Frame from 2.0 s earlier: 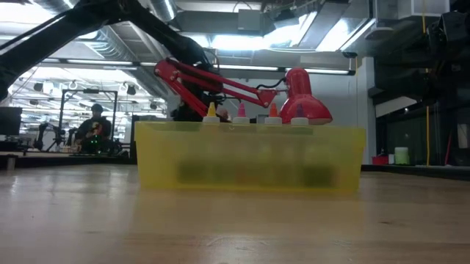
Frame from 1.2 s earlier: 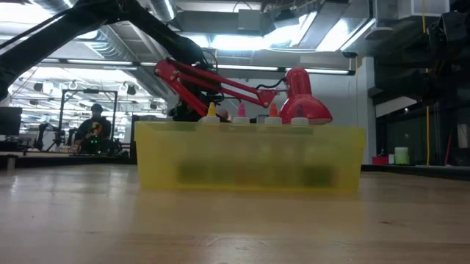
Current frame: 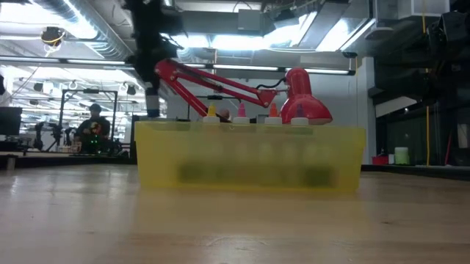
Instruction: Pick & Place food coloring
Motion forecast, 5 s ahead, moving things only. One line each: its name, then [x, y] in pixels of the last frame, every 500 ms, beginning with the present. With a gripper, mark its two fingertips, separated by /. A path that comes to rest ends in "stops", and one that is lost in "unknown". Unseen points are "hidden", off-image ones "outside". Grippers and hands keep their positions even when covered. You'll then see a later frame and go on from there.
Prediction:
blue food coloring bottle: [152, 98] [119, 87] [101, 87] [116, 80] [162, 76] [185, 99] [186, 124] [188, 141] stops
robot's left gripper: [151, 90]/[156, 90] [119, 79]/[123, 78] [102, 79]/[105, 77] [117, 69]/[120, 66] [166, 66]/[170, 63] [188, 86]/[194, 84] [187, 115]/[193, 114] [187, 131]/[193, 130] [189, 126]/[201, 124] [175, 102]/[189, 94] [141, 112]/[139, 95]

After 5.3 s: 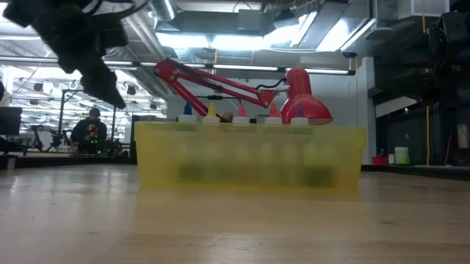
robot's left gripper: [126, 107]/[116, 88] [123, 103]/[126, 84] [125, 101]/[128, 82] [121, 99]/[129, 85] [108, 95]/[122, 98] [114, 99]/[125, 96] [123, 98]/[124, 92] stops

